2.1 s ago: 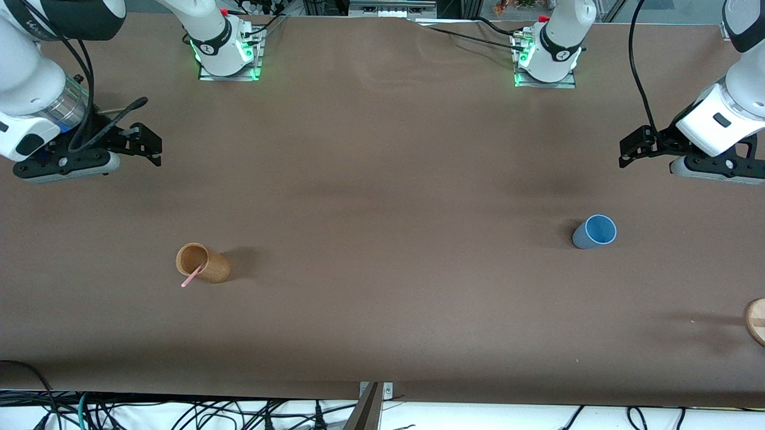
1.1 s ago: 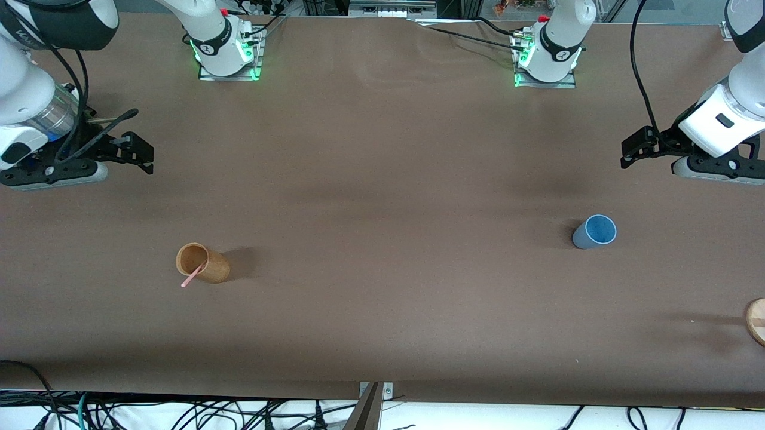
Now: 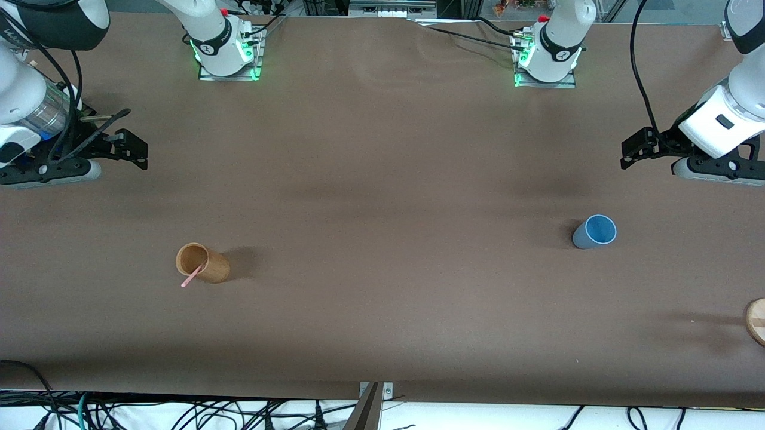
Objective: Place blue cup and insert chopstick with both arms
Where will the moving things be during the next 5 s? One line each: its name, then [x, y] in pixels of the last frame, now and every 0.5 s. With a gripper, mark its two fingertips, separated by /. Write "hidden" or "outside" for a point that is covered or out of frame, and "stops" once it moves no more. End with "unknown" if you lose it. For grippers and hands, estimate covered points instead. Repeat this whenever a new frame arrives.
robot's left gripper: [624, 164]/[670, 170] [623, 166]/[669, 171] [624, 166]/[670, 172] [623, 168]/[670, 173] [624, 168]/[670, 174] [624, 168]/[670, 174] [624, 168]/[670, 174] [619, 183]/[661, 186] [607, 215]/[645, 218] [603, 225]/[634, 230] [599, 235]/[622, 240]
robot's right gripper: [94, 172]/[142, 166] [98, 171]/[145, 165] [104, 176]/[150, 170] [106, 179]/[152, 172] [99, 170]/[147, 163] [100, 170]/[147, 162] [103, 176]/[149, 168] [139, 236]/[180, 227] [161, 261]/[198, 251] [171, 278]/[202, 269] [176, 283]/[200, 276]

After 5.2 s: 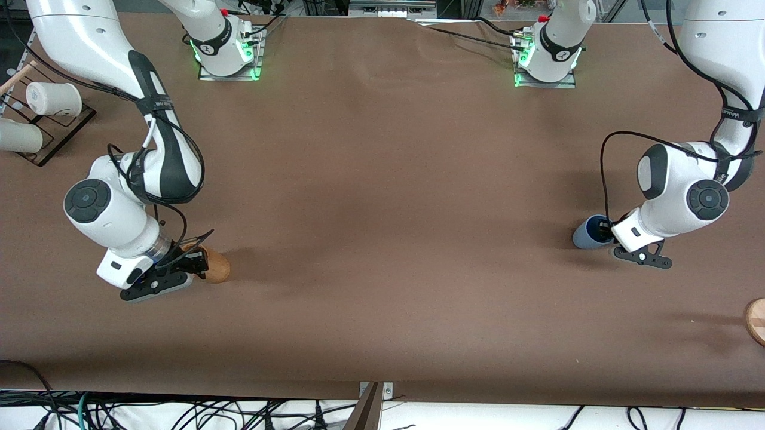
blue cup: [594, 232] [586, 233] [529, 217] [473, 201] [416, 185] stops
pink chopstick: [195, 274] [195, 272] [193, 259] [191, 245] [189, 232] hidden hidden hidden hidden [416, 187] [416, 190]
robot's left gripper: [601, 236]/[615, 240] [599, 237]/[601, 237] [532, 217]/[534, 218] [438, 184]/[440, 184] [419, 186]/[432, 185] [448, 174]/[485, 174] [552, 188]/[595, 195] [604, 156]/[650, 162] [610, 147]/[656, 151] stops
robot's right gripper: [177, 283]/[201, 276] [186, 282]/[196, 279] [189, 281]/[192, 280] [170, 257]/[173, 256] [192, 236]/[196, 234] [255, 223]/[259, 222] [343, 199]/[347, 198] [393, 195]/[396, 195] [407, 193]/[410, 193] [416, 188]/[420, 188] [418, 190]/[421, 190]

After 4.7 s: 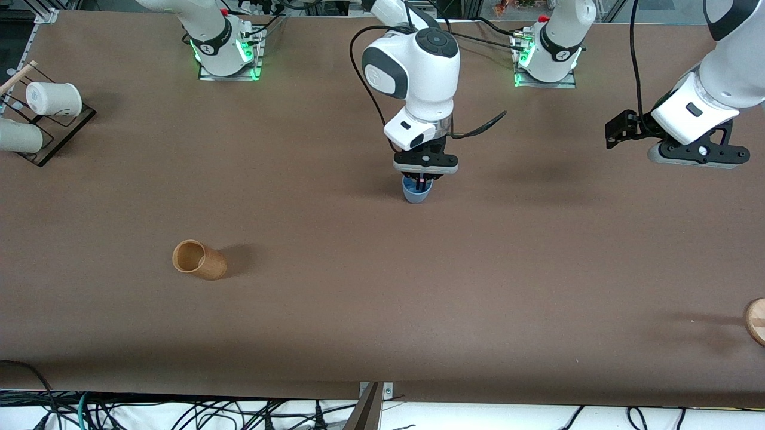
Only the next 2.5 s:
robot's right gripper: [418, 187]/[422, 187] [409, 192]/[419, 193] [366, 192]/[404, 199] [242, 221]/[286, 223] [129, 184]/[174, 177] [114, 156]/[160, 148]

